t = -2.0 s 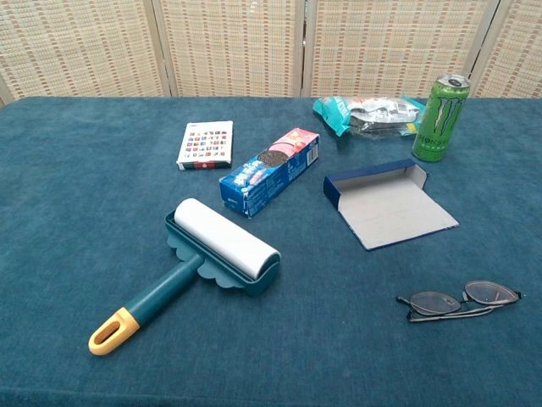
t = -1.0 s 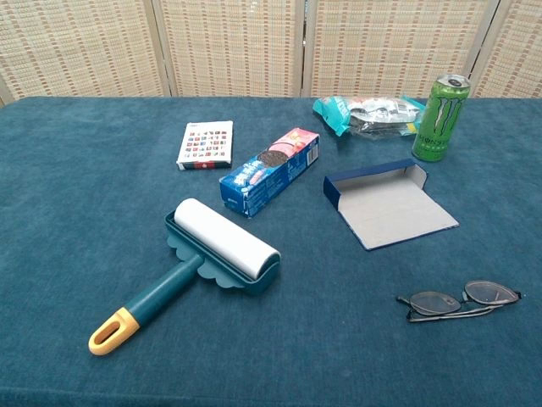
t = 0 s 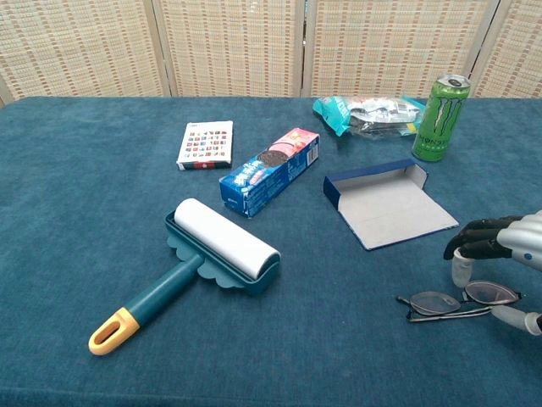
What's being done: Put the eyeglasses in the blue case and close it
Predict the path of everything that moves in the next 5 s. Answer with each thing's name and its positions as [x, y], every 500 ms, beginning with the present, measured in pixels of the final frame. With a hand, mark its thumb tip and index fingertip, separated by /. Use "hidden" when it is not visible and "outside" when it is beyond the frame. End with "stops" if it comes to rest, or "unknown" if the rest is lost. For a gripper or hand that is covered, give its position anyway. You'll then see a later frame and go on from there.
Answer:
thin-framed eyeglasses: [461, 302] [461, 302] [462, 304] [465, 291] [467, 254] [441, 195] [404, 194] [400, 209] [399, 208] [395, 205] [383, 194]
five-fingered robot hand: [494, 311]/[460, 284] [473, 314]/[448, 293] [468, 306]/[466, 298] [471, 290]/[468, 284] [472, 248]/[471, 244] [445, 192]/[444, 187] [413, 188]/[403, 178] [418, 199]/[382, 158] [416, 209]/[373, 140] [394, 206]/[353, 141] [379, 196]/[341, 134]

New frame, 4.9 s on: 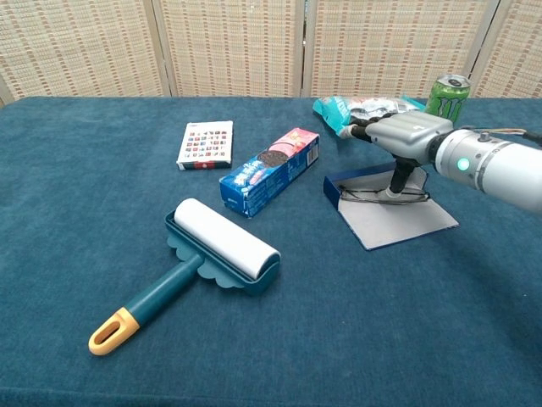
thin-framed eyeglasses: [384, 195] [378, 190] [376, 187] [375, 187] [375, 187] [375, 187] [375, 186] [371, 185] [360, 180] [353, 177] [352, 177]
dark blue glasses case: [389, 203] [389, 203] [389, 203] [389, 203] [389, 203] [389, 202] [388, 201] [385, 200] [370, 190] [361, 183] [359, 181]
five-fingered robot hand: [379, 196]/[340, 134] [380, 194]/[342, 133] [384, 187]/[347, 129] [395, 191]/[351, 130] [426, 210]/[385, 146] [445, 227]/[404, 162] [444, 230]/[404, 168] [440, 228]/[400, 165] [426, 211]/[389, 151] [408, 202]/[388, 172] [396, 195]/[391, 186]

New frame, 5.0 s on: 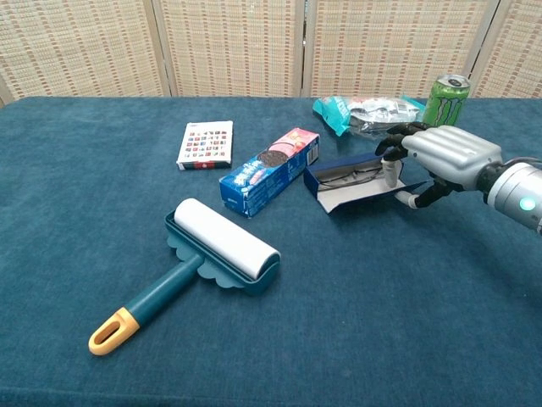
thin-framed eyeglasses: [352, 177] [354, 180] [391, 208] [405, 217] [402, 214] hidden hidden hidden hidden hidden hidden
dark blue glasses case: [359, 181] [361, 183] [398, 209] [415, 217] [409, 213] [406, 210] stops
five-fingered robot hand: [396, 195]/[391, 186] [396, 195]/[395, 187] [440, 217]/[438, 208] [455, 214]/[454, 205] [441, 195]/[408, 155] [421, 189]/[386, 134] [418, 181]/[384, 125] [443, 215]/[395, 153] [418, 218]/[394, 188] [429, 219]/[389, 162] outside

